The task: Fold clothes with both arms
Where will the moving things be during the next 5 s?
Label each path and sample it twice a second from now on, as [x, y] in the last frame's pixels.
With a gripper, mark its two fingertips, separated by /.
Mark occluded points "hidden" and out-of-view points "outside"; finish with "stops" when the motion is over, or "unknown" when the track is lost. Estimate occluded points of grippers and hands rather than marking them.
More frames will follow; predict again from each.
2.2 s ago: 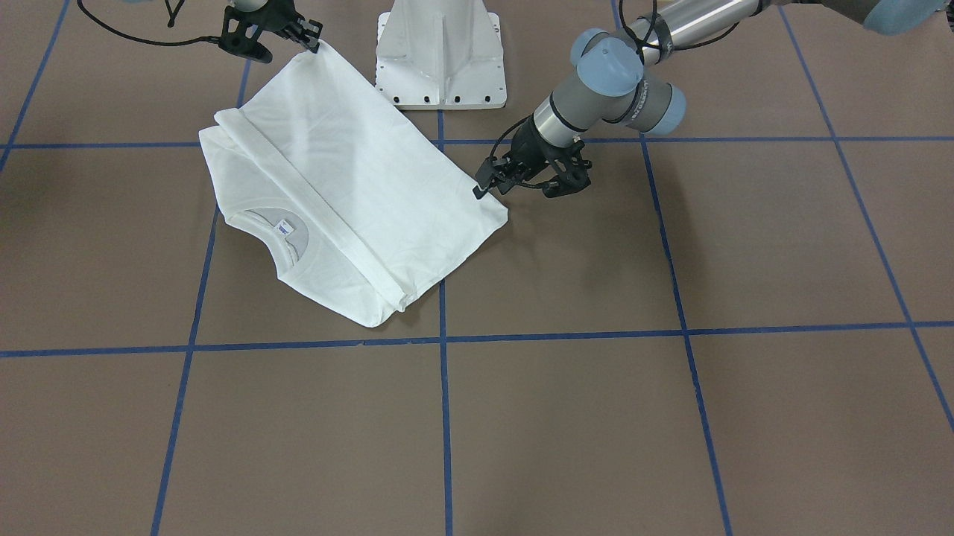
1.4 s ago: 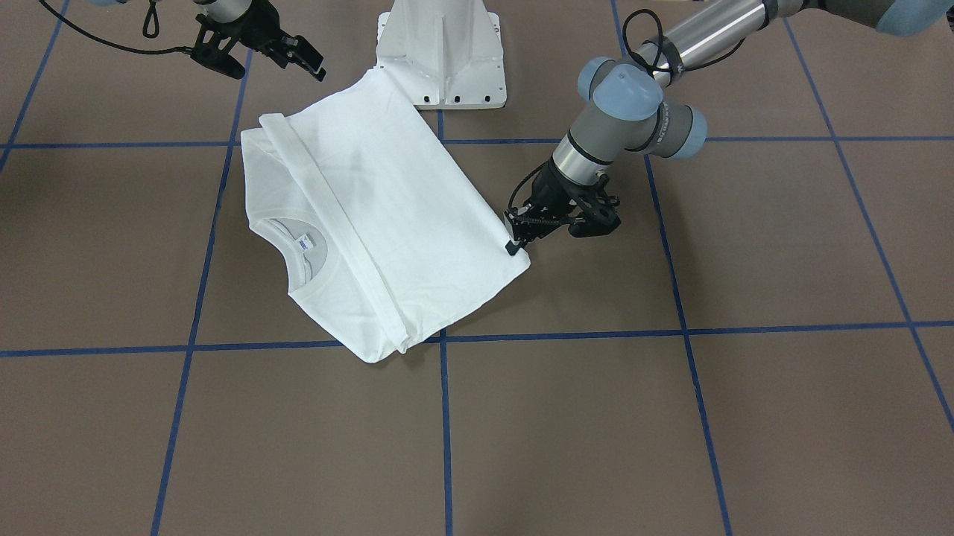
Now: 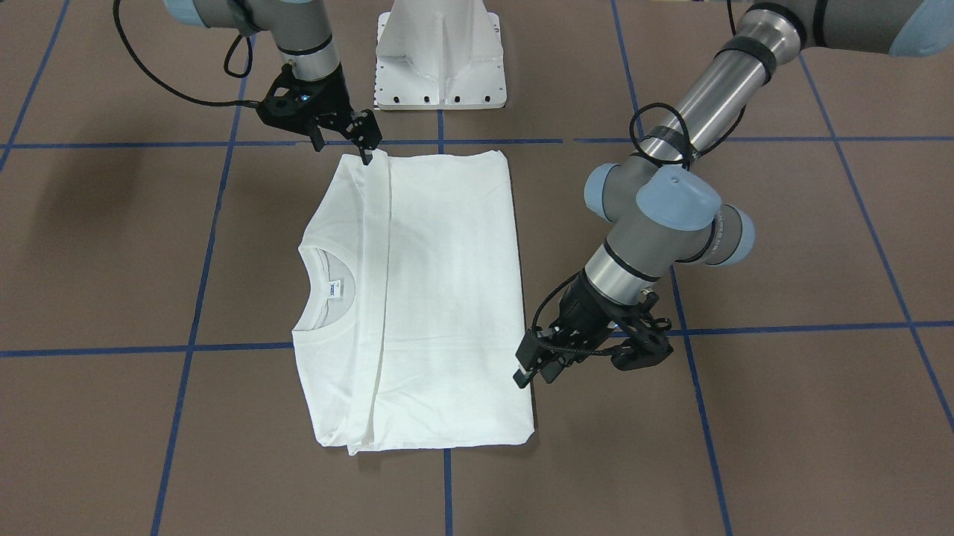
robot's left gripper: [543, 382]/[517, 386] [573, 356]/[549, 358] [584, 354]/[560, 356] stops
robot's right gripper: [367, 163]/[323, 151] [384, 157]/[335, 158] [395, 156]/[348, 163] [391, 161]/[347, 169] [380, 164]/[337, 171] [341, 171]/[295, 178] [314, 154]/[265, 160] [352, 162]/[302, 155] [379, 173]/[347, 150] [379, 167]/[356, 142] [373, 171]/[354, 148]

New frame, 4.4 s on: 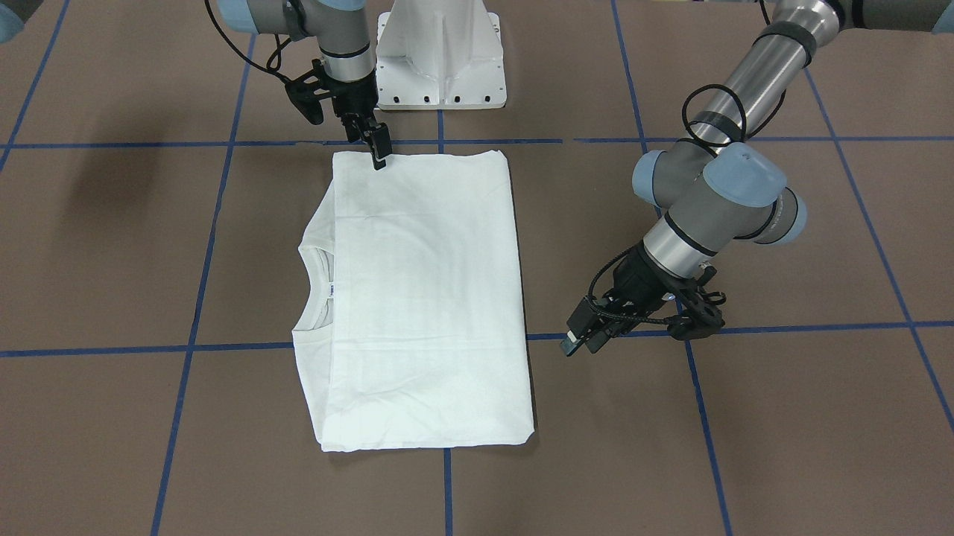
white T-shirt: [420, 302] [420, 302] [420, 302] [420, 302] [420, 302] [420, 302] [420, 302] [420, 302] [420, 299] [421, 292] [423, 277]
robot's left gripper: [588, 350]/[565, 353] [590, 351]/[567, 353] [591, 350]/[568, 353] [557, 310]/[535, 314] [537, 224]/[517, 227] [510, 174]/[490, 180] [510, 166]/[491, 173] [499, 163]/[492, 166] [489, 154]/[489, 154] [481, 126]/[480, 127] [475, 90]/[475, 90]
robot's right gripper: [380, 168]/[355, 143] [375, 169]/[355, 145] [368, 175]/[352, 155] [357, 174]/[357, 173] [356, 177]/[355, 176] [358, 173]/[357, 172] [358, 172]/[357, 171] [358, 172]/[358, 171] [358, 172]/[357, 171] [365, 155]/[364, 154] [363, 116]/[362, 115]

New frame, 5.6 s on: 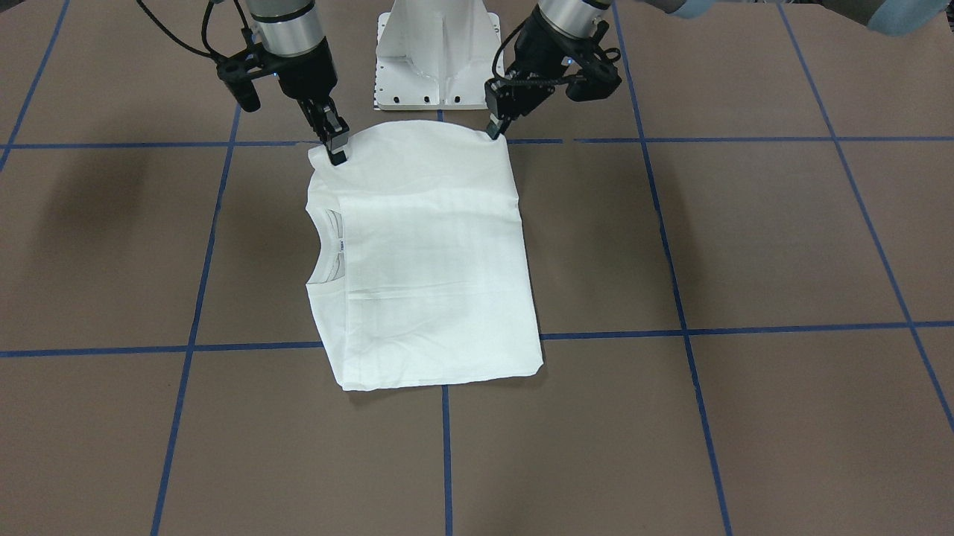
white T-shirt: [425, 259] [426, 284] [426, 302] stops
robot's left gripper: [492, 141]/[492, 142] [513, 241]/[512, 241] [522, 293]/[522, 293] [540, 331]/[530, 334] [598, 363]/[570, 371] [673, 351]/[641, 349] [845, 337]/[807, 326] outside outside outside outside
robot's right gripper: [340, 165]/[339, 164] [343, 236]/[342, 235] [359, 292]/[358, 291] [364, 337]/[357, 330] [303, 380]/[265, 355] [169, 380]/[112, 363] outside outside outside outside outside

